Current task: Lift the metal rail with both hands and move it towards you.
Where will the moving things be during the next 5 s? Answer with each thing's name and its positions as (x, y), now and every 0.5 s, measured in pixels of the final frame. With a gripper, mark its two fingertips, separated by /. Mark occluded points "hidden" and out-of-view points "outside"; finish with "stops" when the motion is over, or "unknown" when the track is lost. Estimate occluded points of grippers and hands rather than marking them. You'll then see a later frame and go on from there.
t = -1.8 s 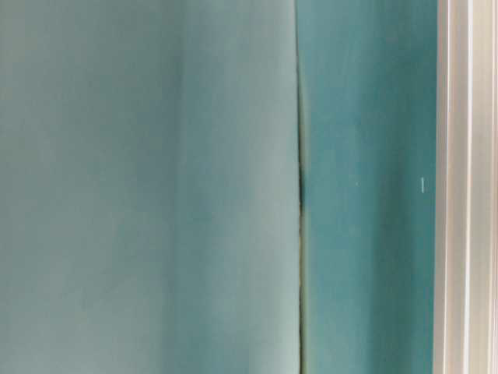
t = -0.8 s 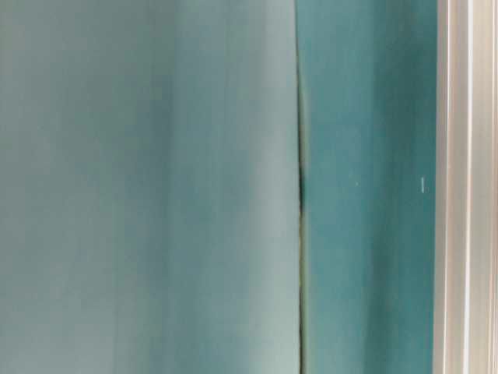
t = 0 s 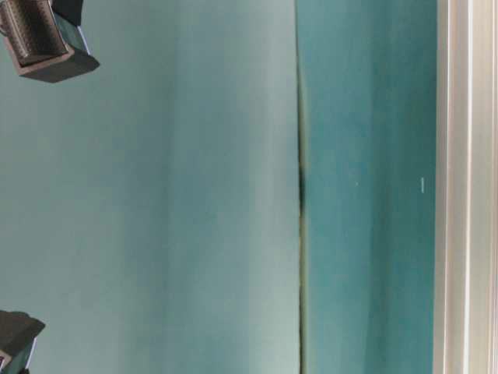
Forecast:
silver metal rail: (468, 187) (468, 187) (468, 187) (468, 187) (468, 187) (468, 187) (463, 187) (449, 186) (435, 186) (277, 186) (115, 187)

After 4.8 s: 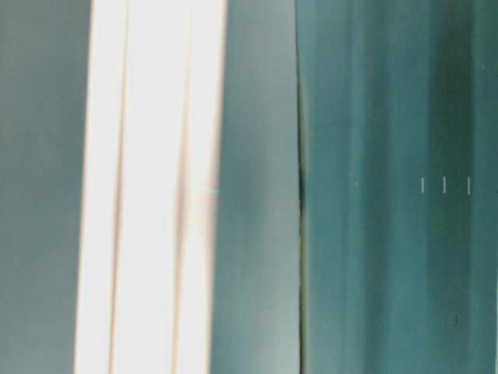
silver metal rail: (149, 187) (76, 187) (2, 187) (40, 189) (247, 187) (359, 185) (386, 186) (413, 188) (440, 189) stops

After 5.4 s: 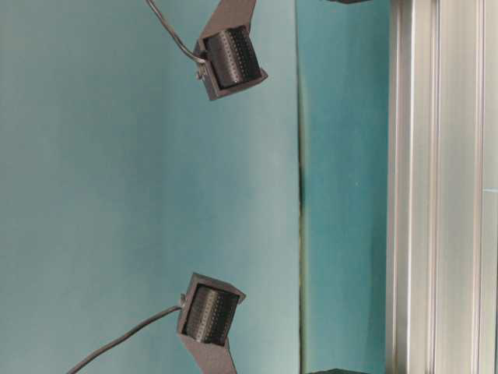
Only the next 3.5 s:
right gripper: outside outside (420, 4)/(420, 0) (243, 3)/(243, 0) outside outside outside outside

